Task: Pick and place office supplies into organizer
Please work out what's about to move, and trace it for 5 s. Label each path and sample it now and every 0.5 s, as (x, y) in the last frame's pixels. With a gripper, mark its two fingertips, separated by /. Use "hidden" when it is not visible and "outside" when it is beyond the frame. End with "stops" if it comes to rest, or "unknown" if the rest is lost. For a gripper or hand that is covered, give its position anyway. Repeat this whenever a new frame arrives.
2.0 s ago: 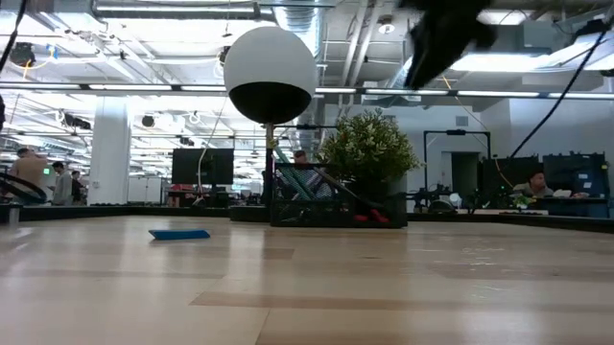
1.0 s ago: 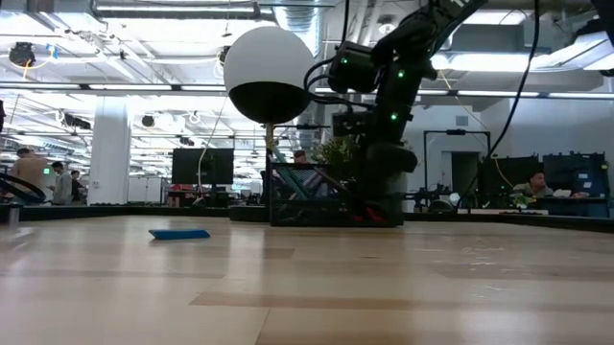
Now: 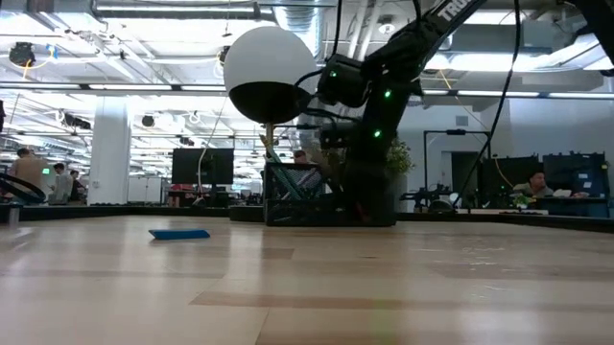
red and black scissors: (347, 196) (345, 123) hidden (355, 2) (349, 1) hidden hidden hidden (313, 27) (291, 14) (277, 6)
robot's left gripper: outside outside outside outside outside outside outside outside outside (282, 18)/(284, 16) (268, 9)/(270, 7)
robot's right gripper: (350, 211)/(350, 209) (347, 133)/(347, 134) outside outside outside outside outside (374, 6)/(374, 17) (394, 20)/(393, 30) (420, 30)/(421, 37) (412, 54)/(415, 58)

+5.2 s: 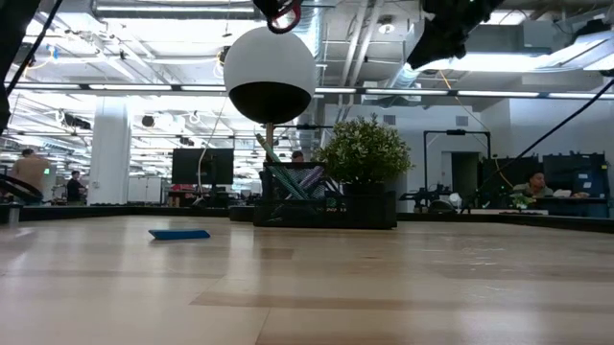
red and black scissors: (278, 7) (278, 5) (278, 3) (293, 10) (277, 31) (240, 61) (269, 49) (284, 31) hidden hidden hidden
robot's left gripper: (271, 18)/(272, 17) (268, 11)/(268, 12) outside/(266, 1) (283, 9)/(281, 10) (255, 86)/(255, 85) (203, 45)/(204, 43) (251, 20)/(254, 18) outside outside outside outside
robot's right gripper: (406, 62)/(409, 66) (401, 61)/(404, 67) (398, 59)/(402, 64) (395, 53)/(398, 59) (398, 56)/(401, 62) (403, 61)/(406, 68) (401, 13)/(393, 21) outside outside outside outside

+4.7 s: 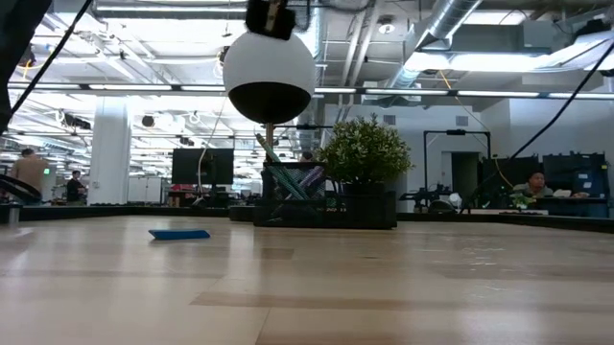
red and black scissors: hidden hidden hidden hidden hidden hidden hidden (393, 51) (372, 79) (360, 68) (323, 101)
robot's right gripper: outside outside outside outside outside outside (409, 13)/(410, 15) (420, 48)/(420, 51) (391, 71)/(393, 74) (371, 51)/(373, 53) (333, 70)/(336, 72)

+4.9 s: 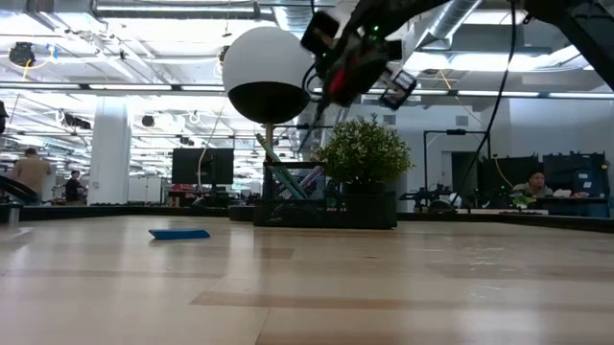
red and black scissors: (323, 101) (320, 105) (315, 101) (308, 94) (296, 68) (265, 30) (228, 5) (225, 4) (224, 3) (217, 0) (215, 1)
robot's right gripper: (344, 65)/(347, 67) (327, 67)/(331, 69) (326, 81)/(330, 83) (323, 61)/(327, 63) (320, 31)/(323, 34) outside outside outside outside outside outside

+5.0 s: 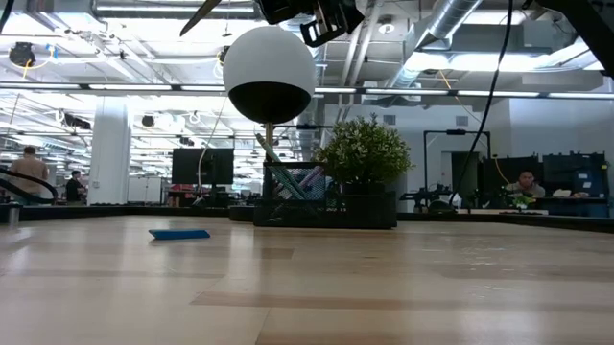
red and black scissors: (215, 1) (207, 1) (199, 1) (192, 1) (190, 1) (188, 2) (191, 2) (201, 2) (204, 2) (199, 1) (197, 2)

